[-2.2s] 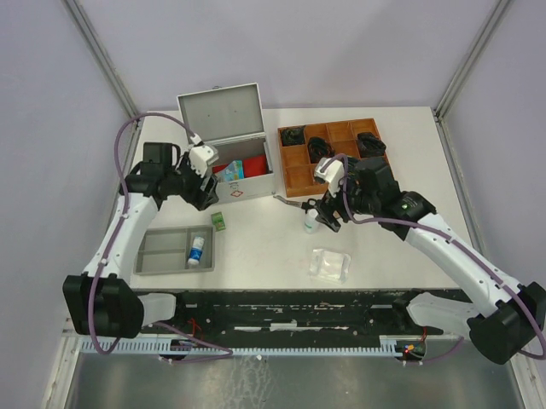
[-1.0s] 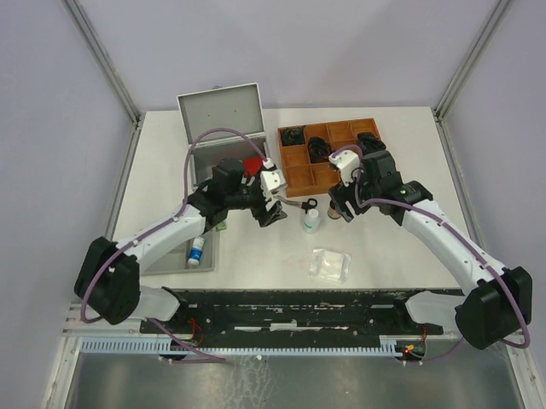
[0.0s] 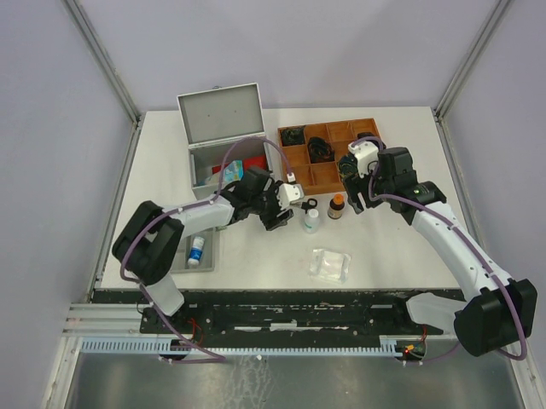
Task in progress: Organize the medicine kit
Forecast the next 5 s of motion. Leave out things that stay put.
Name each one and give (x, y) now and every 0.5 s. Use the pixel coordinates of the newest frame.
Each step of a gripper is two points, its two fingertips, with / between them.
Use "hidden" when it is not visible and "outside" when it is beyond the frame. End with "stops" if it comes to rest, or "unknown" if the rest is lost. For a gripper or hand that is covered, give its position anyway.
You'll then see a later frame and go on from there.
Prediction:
black-handled scissors: (296, 203) (296, 203) (295, 203) (291, 209) (284, 215) (282, 215) (282, 214) (278, 216) (269, 222) (259, 229) (257, 233)
robot's left gripper: (282, 205)/(287, 223) (291, 203)/(291, 221) (298, 203)/(297, 218) (298, 205)/(296, 216) (282, 216)/(281, 227) (278, 208)/(277, 222) (275, 210)/(275, 222) (272, 214)/(272, 219) (261, 222)/(261, 225) (250, 230)/(251, 233) (247, 232)/(248, 235)

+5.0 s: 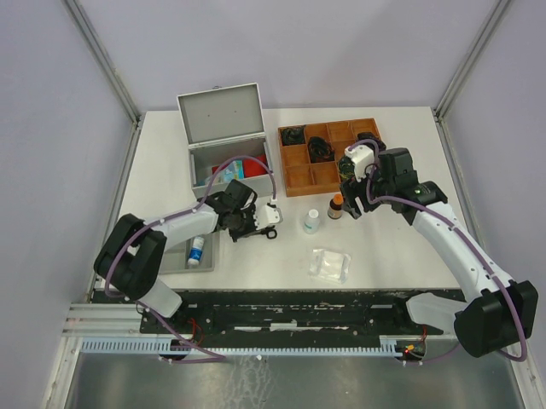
black-handled scissors: (257, 233) (261, 230) (262, 211) (252, 177) (242, 164) (238, 165) (235, 165) hidden hidden hidden (224, 167)
robot's left gripper: (247, 232)/(248, 235) (251, 231)/(251, 234) (252, 218)/(253, 221) (243, 179)/(245, 182) (228, 164)/(229, 167) (230, 167)/(231, 169) (229, 168)/(230, 170) (227, 159)/(232, 172) (220, 137)/(231, 159) (212, 178)/(226, 203) (214, 206)/(228, 229)
robot's right gripper: (343, 207)/(361, 192) (321, 206)/(333, 192) (311, 201)/(321, 188) (313, 200)/(324, 186) (314, 199)/(326, 184) (316, 199)/(327, 184) (317, 200)/(328, 185) (317, 200)/(329, 185) (318, 200)/(329, 184) (319, 199)/(332, 183) (321, 198)/(338, 178)

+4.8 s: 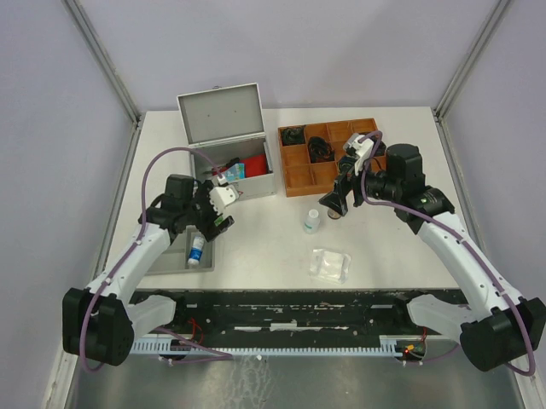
small green box: (218, 222) hidden hidden hidden hidden hidden hidden hidden hidden (207, 177) (205, 178)
robot's left gripper: (213, 204)/(226, 228) (219, 207)/(231, 230) (218, 208)/(230, 230) (211, 207)/(225, 229) (215, 213)/(224, 231) (222, 216)/(229, 231) (235, 198)/(242, 213) (231, 157)/(243, 169) (220, 160)/(233, 170) (219, 161)/(237, 174) (210, 146)/(233, 161)
robot's right gripper: (321, 199)/(337, 179) (321, 199)/(339, 179) (321, 199)/(339, 179) (321, 200)/(338, 179) (322, 200)/(339, 179) (322, 200)/(339, 179) (323, 200)/(339, 179) (325, 201)/(343, 181) (329, 208)/(347, 189) (335, 226)/(350, 206) (343, 274)/(346, 250)

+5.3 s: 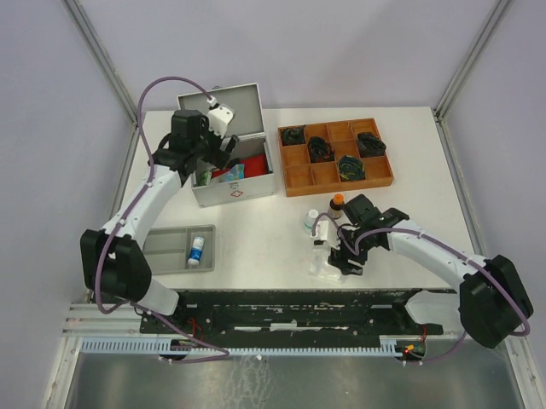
clear gauze packet: (330, 265) (329, 266) (324, 261) (309, 241) (291, 208) (291, 202) (293, 201) (295, 200) (293, 197) (261, 166) (246, 162)
robot's left gripper: (205, 137)/(229, 153) (199, 140)/(225, 157) (201, 149)/(226, 167) (227, 162)/(246, 184) (244, 169)/(258, 187) (267, 185)/(278, 195) (280, 188)/(288, 193) (291, 198)/(294, 199) (292, 195)/(292, 195) (260, 165)/(262, 165) (225, 150)/(227, 150)
robot's right gripper: (343, 273)/(344, 253) (341, 266)/(341, 255) (342, 260)/(342, 260) (327, 243)/(327, 243) (308, 210)/(308, 210) (307, 207)/(307, 207) (309, 206)/(309, 206) (310, 202)/(310, 202) (308, 212)/(314, 194) (316, 209)/(325, 186) (315, 211)/(324, 187)

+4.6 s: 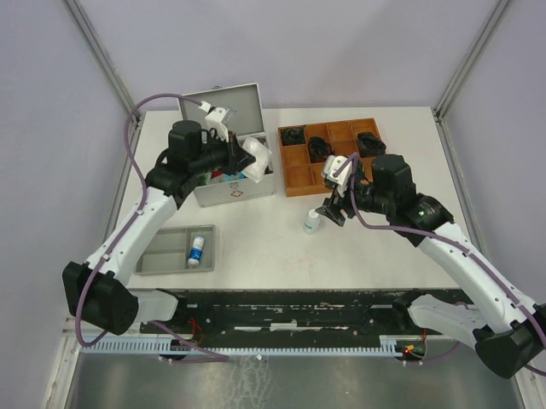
small green box: (204, 178) (204, 178) (204, 178) (204, 178) (204, 178) (204, 178) (204, 178) hidden hidden hidden (190, 173)
clear gauze packet: (255, 159) (244, 163) (238, 164) (247, 159) (248, 158) (248, 159) (245, 159) (235, 157) stops
grey metal first-aid case: (228, 146) (228, 146) (228, 146) (228, 146) (228, 146) (228, 146) (225, 145) (216, 142) stops
robot's left gripper: (252, 157)/(254, 158) (227, 149)/(228, 149) (226, 161)/(239, 158) (210, 156)/(232, 154) (209, 153)/(231, 158) (250, 154)/(268, 158) (255, 158)/(273, 160) (238, 155)/(256, 155) (230, 147)/(250, 154) (198, 197)/(216, 216) (187, 215)/(203, 236)

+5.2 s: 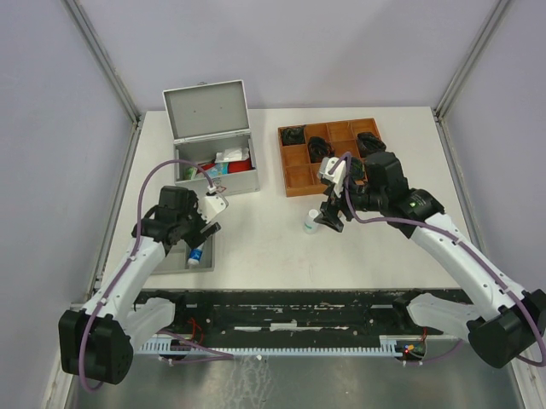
grey divided tray: (175, 250) (175, 250) (175, 250) (175, 250) (186, 250) (202, 253) (207, 254) (207, 254) (219, 251) (240, 246) (243, 245)
blue and white bottle: (196, 251) (196, 251) (196, 251) (196, 251) hidden (226, 247) (226, 247) (226, 247) (237, 247) (258, 247) hidden
robot's left gripper: (187, 214)/(203, 235) (188, 212)/(202, 234) (193, 216)/(205, 239) (198, 227)/(206, 251) (213, 227)/(220, 251) (236, 226)/(243, 250) (236, 214)/(245, 239) (233, 220)/(240, 244) (246, 228)/(251, 252) (277, 231)/(278, 256) (281, 224)/(283, 251)
robot's right gripper: (315, 218)/(323, 193) (314, 219)/(323, 194) (314, 220)/(322, 194) (314, 220)/(322, 194) (314, 222)/(322, 196) (316, 220)/(325, 195) (317, 219)/(326, 194) (317, 220)/(327, 194) (319, 219)/(329, 194) (325, 213)/(336, 189) (326, 211)/(337, 188)

